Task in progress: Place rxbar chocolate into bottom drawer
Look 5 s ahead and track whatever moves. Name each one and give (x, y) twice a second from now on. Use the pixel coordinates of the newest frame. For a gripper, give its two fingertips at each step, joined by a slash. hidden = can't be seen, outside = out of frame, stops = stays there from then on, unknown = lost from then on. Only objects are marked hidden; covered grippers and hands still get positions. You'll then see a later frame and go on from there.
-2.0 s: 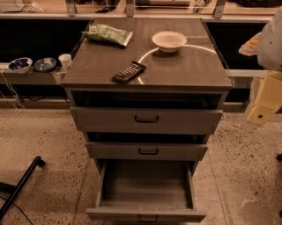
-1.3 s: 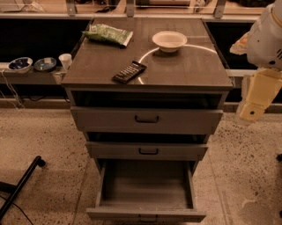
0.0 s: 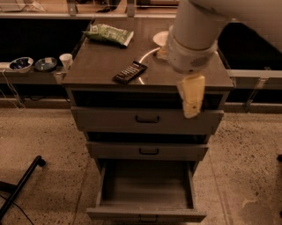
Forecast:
black rxbar chocolate bar: (129, 73) (129, 73) (129, 73) (129, 73) (129, 73) (129, 73) (130, 73) (129, 72) (128, 72) (130, 77) (131, 100)
robot gripper with yellow fingers: (157, 56)/(189, 117) (120, 56)/(167, 101) (106, 61)/(160, 96) (107, 59)/(160, 88) (111, 54)/(161, 76) (116, 62)/(154, 77) (121, 70)/(147, 78) (122, 70)/(141, 76) (123, 70)/(138, 76) (127, 73)/(141, 82) (130, 92)/(143, 104)

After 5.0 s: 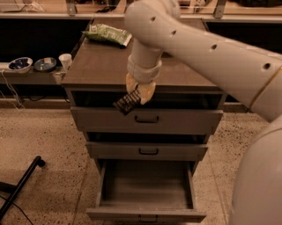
black rxbar chocolate bar: (131, 100) (137, 112) (142, 125) (151, 137) (161, 142) (165, 146) (170, 155) (173, 164) (173, 168) (166, 175) (162, 178)
robot gripper with yellow fingers: (130, 92)/(143, 104) (135, 105)/(147, 117) (140, 118)/(151, 129) (150, 131)/(159, 142) (161, 136)/(168, 148) (165, 141)/(172, 153) (170, 150)/(175, 163) (172, 158)/(175, 172) (172, 161)/(175, 177) (166, 168)/(168, 183) (164, 171)/(164, 185)

